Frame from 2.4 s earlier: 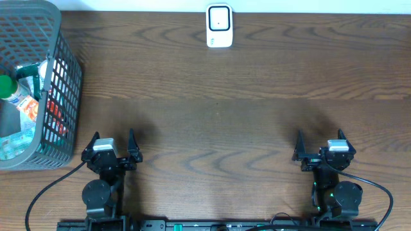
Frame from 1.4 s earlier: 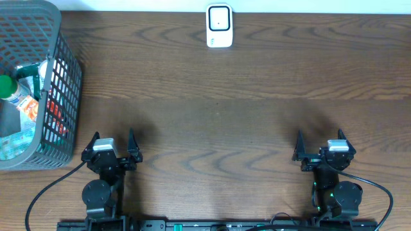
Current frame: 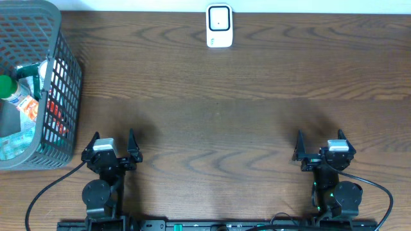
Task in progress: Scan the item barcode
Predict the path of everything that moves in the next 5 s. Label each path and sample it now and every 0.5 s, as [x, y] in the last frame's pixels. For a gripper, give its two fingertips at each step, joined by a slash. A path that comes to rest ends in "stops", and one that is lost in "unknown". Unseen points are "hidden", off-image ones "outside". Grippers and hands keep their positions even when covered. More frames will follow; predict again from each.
robot's left gripper: [100, 134]/[131, 130] [100, 134]/[131, 130] [95, 129]/[127, 125] [91, 102]/[126, 98] [70, 86]/[112, 82] [47, 37]/[94, 39] outside/[19, 26] outside outside/[22, 73] [13, 107]/[34, 90] [21, 113]/[41, 97]

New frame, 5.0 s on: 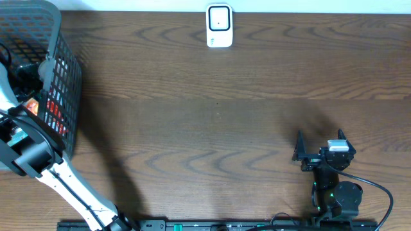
orange and white tissue packet: [30, 108] [29, 107] [24, 102] [27, 101] [34, 103] [34, 103] [35, 104] [35, 104] hidden hidden [174, 99]
robot's left gripper: [21, 113]/[41, 97] [28, 114]/[41, 103] [14, 100]/[23, 92] outside outside/[19, 84] [30, 112]/[50, 100] [32, 109]/[49, 99] [36, 107]/[43, 102] outside [57, 66]/[67, 61] [174, 100]/[183, 100]

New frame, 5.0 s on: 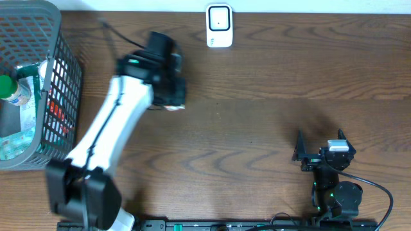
orange and white tissue packet: [174, 99] [213, 113] [222, 124] [223, 123] [223, 123] [223, 123] [223, 123] [224, 123] [229, 123] [240, 124] [240, 124]
robot's left gripper: [174, 100]/[183, 100] [214, 114]/[224, 117] [214, 115]/[226, 119] [219, 116]/[221, 117] [216, 126]/[218, 126] [223, 113]/[226, 114] [223, 117]/[226, 117] [210, 113]/[212, 113] [220, 122]/[223, 122] [229, 121]/[232, 122] [220, 109]/[222, 110]

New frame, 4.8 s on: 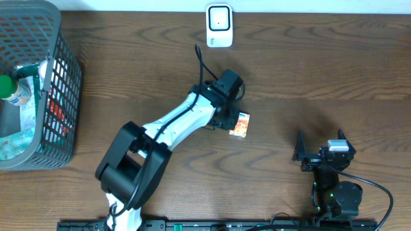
red stick sachet: [55, 114] [55, 114] [55, 114] [55, 114] [55, 114] [55, 114] [55, 114] [56, 114] [45, 103] [33, 85] [42, 74]
robot's left gripper: [226, 122]/[228, 122] [178, 67]/[181, 67] [33, 54]/[49, 43] outside/[14, 58] [19, 94]/[41, 78] [36, 106]/[56, 92] [44, 115]/[62, 102] [54, 114]/[59, 111] [50, 104]/[53, 102] [7, 73]/[9, 73] [7, 53]/[8, 52]

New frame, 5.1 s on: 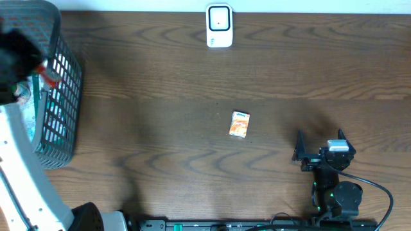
orange and white tissue packet: [240, 124] [240, 124] [240, 124] [240, 124] [241, 124] [250, 124] stops
red stick sachet: [44, 72] [165, 90] [209, 117] [221, 124] [229, 131] [231, 130] [228, 128] stops
robot's left gripper: [29, 53]/[30, 52] [165, 81]/[167, 81] [211, 112]/[212, 112] [222, 118]/[224, 118] [231, 125]/[232, 125] [230, 122]/[231, 122] [221, 120]/[235, 122] [222, 112]/[230, 113] [235, 127]/[236, 127] stops

